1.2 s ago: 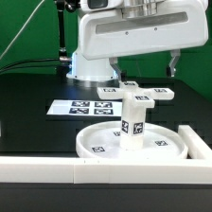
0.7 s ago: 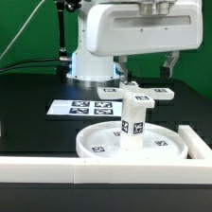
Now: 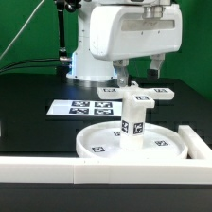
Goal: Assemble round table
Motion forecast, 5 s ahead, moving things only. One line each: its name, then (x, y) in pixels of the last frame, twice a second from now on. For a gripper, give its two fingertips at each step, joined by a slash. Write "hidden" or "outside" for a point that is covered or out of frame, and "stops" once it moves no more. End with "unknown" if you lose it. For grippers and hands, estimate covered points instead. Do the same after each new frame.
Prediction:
gripper: (128, 85)/(150, 80) (124, 91)/(147, 85) (123, 95)/(146, 89) (122, 97)/(145, 90) (124, 96)/(141, 91) (121, 94)/(145, 93) (124, 93)/(148, 94) (126, 92)/(147, 95) (131, 92)/(141, 97) (134, 92)/(138, 97) (140, 92)/(132, 97)

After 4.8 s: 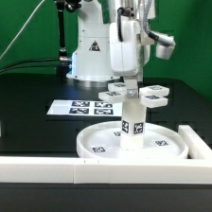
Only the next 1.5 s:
gripper: (137, 92)/(135, 97) (143, 93)/(130, 96) (143, 92)/(129, 96) (146, 78)/(128, 82)

